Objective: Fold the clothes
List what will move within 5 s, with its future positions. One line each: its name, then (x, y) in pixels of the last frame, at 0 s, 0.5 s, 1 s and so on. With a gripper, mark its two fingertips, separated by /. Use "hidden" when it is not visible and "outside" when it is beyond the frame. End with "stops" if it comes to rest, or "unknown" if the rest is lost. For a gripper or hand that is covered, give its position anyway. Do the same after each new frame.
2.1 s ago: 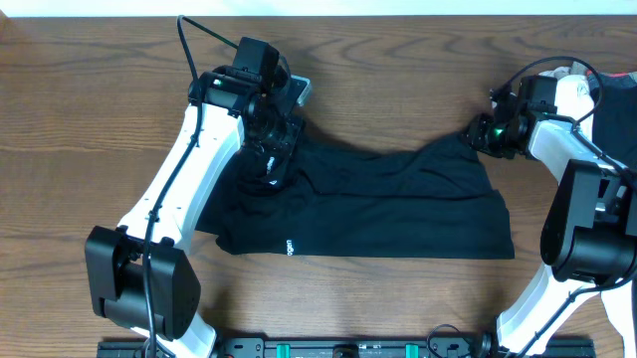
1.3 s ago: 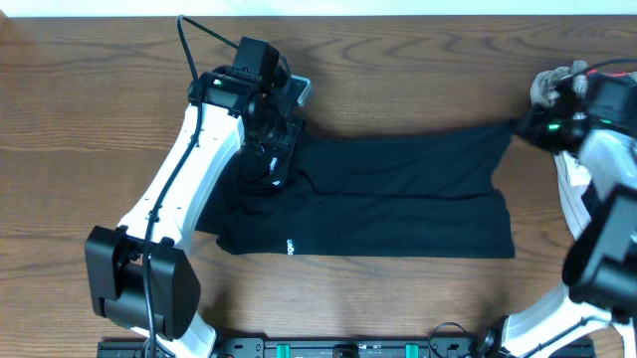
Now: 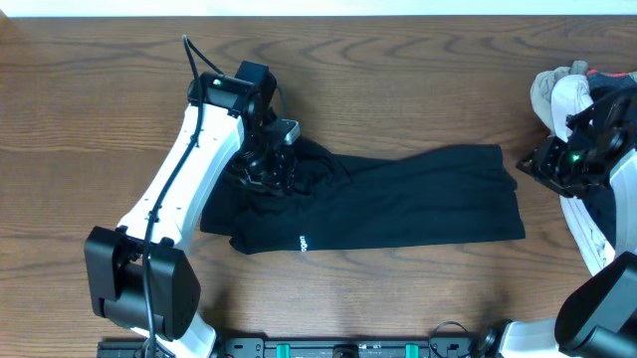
robot's left gripper: (267, 186)/(291, 192) (275, 182)/(299, 189) (278, 212)/(279, 212) (284, 168)/(285, 168) (264, 230)/(265, 230) (281, 148)/(283, 149) (281, 220)/(282, 220) (297, 174)/(300, 175) (308, 215)/(309, 215) (299, 227)/(300, 227) (301, 216)/(301, 216)
robot's right gripper: (517, 163)/(536, 175) (499, 155)/(524, 170) (500, 158)/(523, 171) (500, 158)/(524, 172) (500, 160)/(523, 174) (500, 159)/(523, 173) (500, 160)/(523, 174) (498, 159)/(525, 175) (513, 151)/(551, 170) (492, 174)/(529, 192) (483, 181)/(504, 193)

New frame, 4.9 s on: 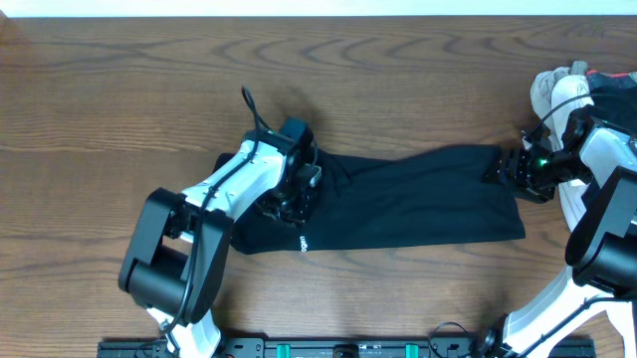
black shirt: (368, 198) (368, 198) (412, 185) (409, 184) (388, 189) stops
robot's left gripper: (299, 225)/(299, 225) (302, 165)/(303, 165) (266, 160)/(268, 160) (259, 157)/(261, 157) (259, 157)/(260, 158) (255, 164)/(271, 171) (262, 163)/(278, 169) (259, 168)/(279, 176) stops
robot's right gripper: (484, 179)/(506, 191) (490, 190)/(490, 190) (556, 142)/(556, 142) (476, 137)/(476, 137) (396, 157)/(410, 155) (415, 148)/(425, 148) (365, 160)/(366, 160) (385, 151)/(387, 151) (369, 152)/(369, 152) (391, 152)/(391, 152) (349, 147)/(349, 147)

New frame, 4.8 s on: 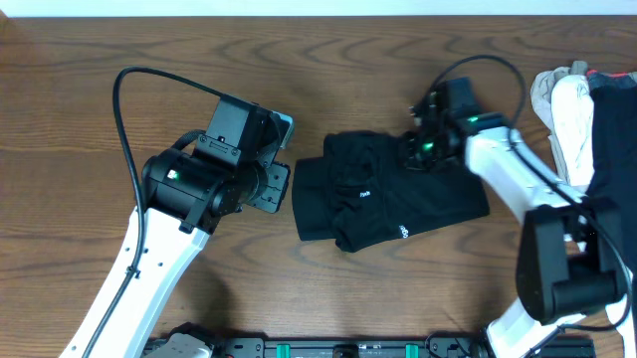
black shirt: (388, 189) (388, 189) (389, 189) (397, 187) (395, 189) (351, 194) (328, 192) (330, 192) (333, 192) (337, 199) (327, 203)
robot's left gripper: (262, 171)/(282, 179) (261, 173)/(283, 180) (300, 192)/(330, 189) (321, 201)/(349, 193) (341, 211)/(342, 211) (273, 177)/(277, 176) (220, 195)/(253, 186) (238, 203)/(267, 192) (264, 184)/(287, 174) (274, 197)/(275, 197) (269, 155)/(270, 155)
robot's right gripper: (394, 162)/(394, 162) (361, 140)/(361, 140) (477, 139)/(501, 147) (493, 146)/(517, 156) stops

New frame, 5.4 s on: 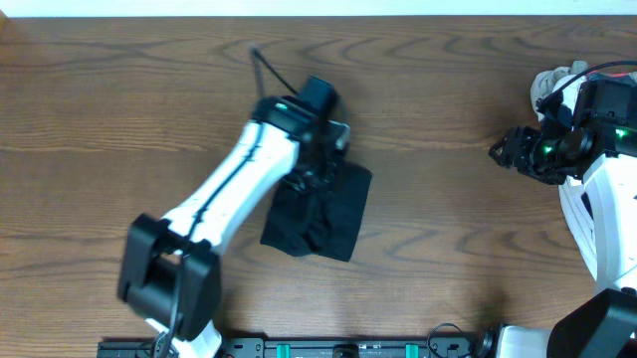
black shirt: (318, 206) (320, 209) (319, 201) (332, 201) (340, 203) (338, 202) (333, 199) (329, 200) (338, 203) (329, 173) (227, 133)
robot's left gripper: (329, 189)/(330, 190) (340, 191)/(359, 196) (282, 172)/(283, 172) (368, 231)/(369, 231) (328, 214)/(337, 216) (299, 194)/(321, 197) (285, 194)/(307, 195) (269, 191)/(302, 189) (291, 192)/(318, 197) (321, 186)/(321, 187) (183, 143)/(184, 142)
robot's right gripper: (491, 151)/(516, 161) (491, 152)/(516, 162) (490, 154)/(515, 165) (490, 155)/(515, 165) (470, 154)/(492, 161) (361, 181)/(370, 176) (357, 212)/(364, 210) (371, 182)/(397, 171) (383, 181)/(413, 169) (388, 184)/(417, 173) (393, 186)/(422, 176)

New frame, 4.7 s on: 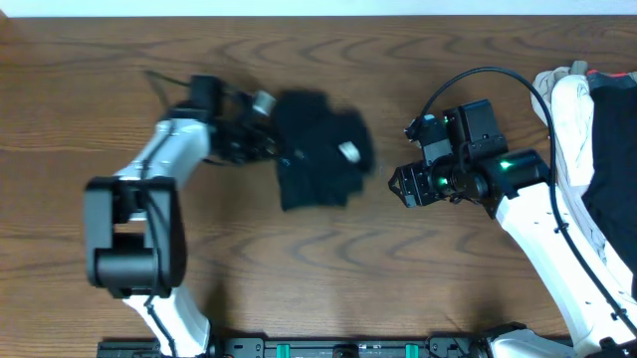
black shirt: (318, 151) (194, 130) (176, 146) (167, 152) stops
robot's left gripper: (276, 144)/(277, 144) (163, 168)/(164, 167) (142, 204)/(153, 184) (128, 164)/(137, 155) (225, 144)/(259, 158) (188, 180)/(247, 206) stops
robot's right gripper: (392, 185)/(420, 175) (393, 186)/(421, 176) (393, 186)/(421, 176) (393, 185)/(421, 175) (419, 135)/(455, 124) (451, 178)/(512, 158) (450, 187)/(511, 167) (476, 182)/(544, 170) (465, 219)/(524, 211) (456, 236)/(511, 229) (444, 243)/(494, 239)

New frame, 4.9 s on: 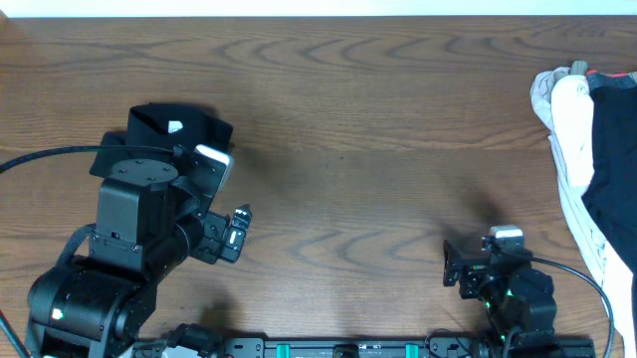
robot's left gripper: (187, 180)/(246, 206) (187, 180)/(246, 206) (179, 180)/(240, 205) (141, 192)/(208, 200) (160, 205)/(221, 212) (178, 202)/(233, 209) (183, 202)/(236, 209) stops

